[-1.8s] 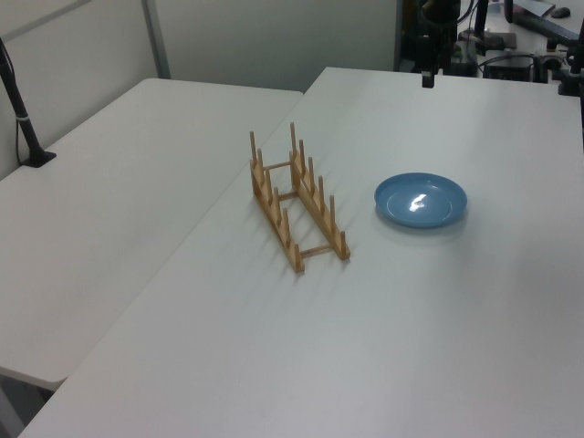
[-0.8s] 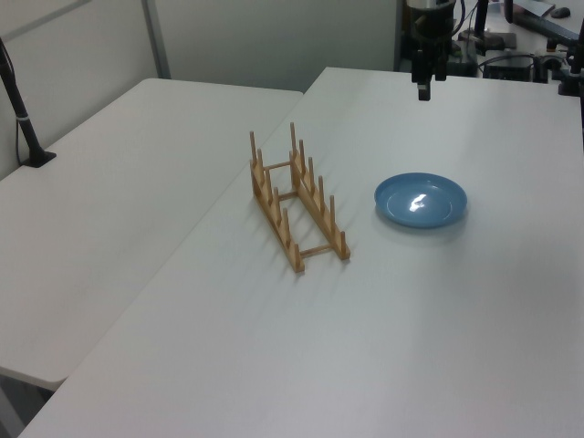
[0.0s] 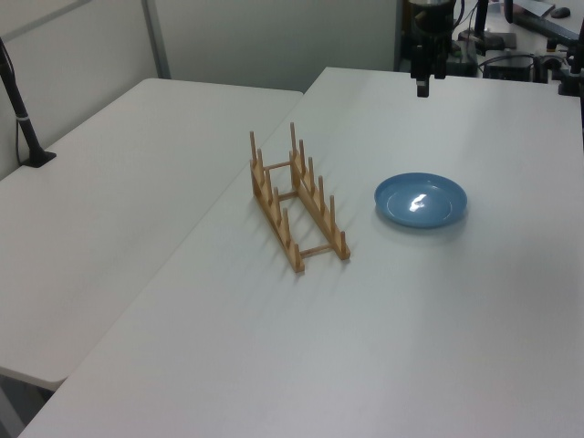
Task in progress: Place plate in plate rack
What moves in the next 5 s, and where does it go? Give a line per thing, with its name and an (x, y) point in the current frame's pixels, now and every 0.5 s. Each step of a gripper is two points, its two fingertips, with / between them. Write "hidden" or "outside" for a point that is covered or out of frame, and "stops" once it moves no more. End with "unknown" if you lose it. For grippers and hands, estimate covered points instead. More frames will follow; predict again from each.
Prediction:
blue plate: (421, 200) (421, 200) (421, 200) (421, 200) (421, 200) (421, 200) (421, 200) (420, 200) (414, 200) (412, 198) (409, 189)
gripper: (438, 80)/(423, 96) (436, 82)/(425, 97) (433, 111)/(428, 125) (428, 132)/(424, 144) (422, 145)/(419, 157) (416, 164)/(414, 176) (416, 173)/(415, 181) (417, 176)/(416, 183) (416, 178)/(415, 179) (415, 177)/(415, 179) (411, 165)/(411, 166)

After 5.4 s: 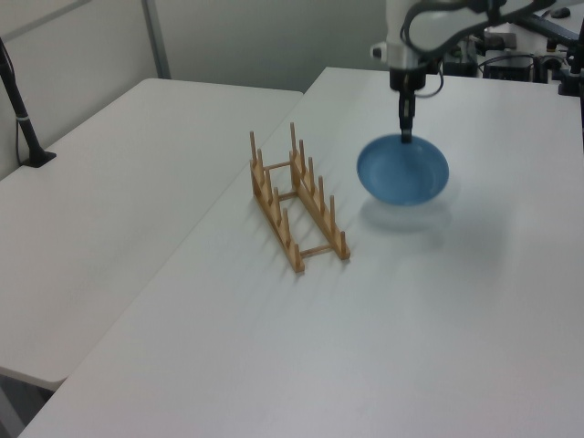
blue plate: (402, 170) (380, 120) (356, 86) (331, 72) (314, 68) (309, 82) (304, 100) (302, 106) (300, 116) (297, 131) (300, 139)
gripper: (406, 143)/(406, 144) (389, 88)/(388, 89) (370, 52)/(370, 53) (347, 32)/(346, 34) (334, 22)/(333, 25) (330, 36)/(329, 38) (321, 57)/(321, 59) (319, 57)/(318, 60) (317, 70)/(317, 73) (310, 83)/(310, 86) (308, 88)/(305, 101)

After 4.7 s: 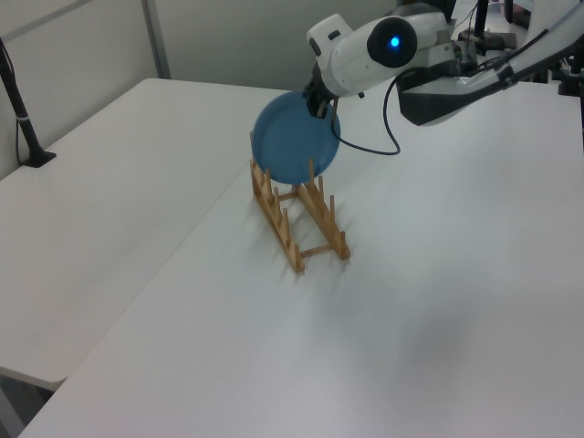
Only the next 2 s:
gripper: (308, 89)/(307, 93) (311, 81)/(303, 109) (310, 67)/(284, 98) (370, 77)/(339, 92) (434, 73)/(415, 92)

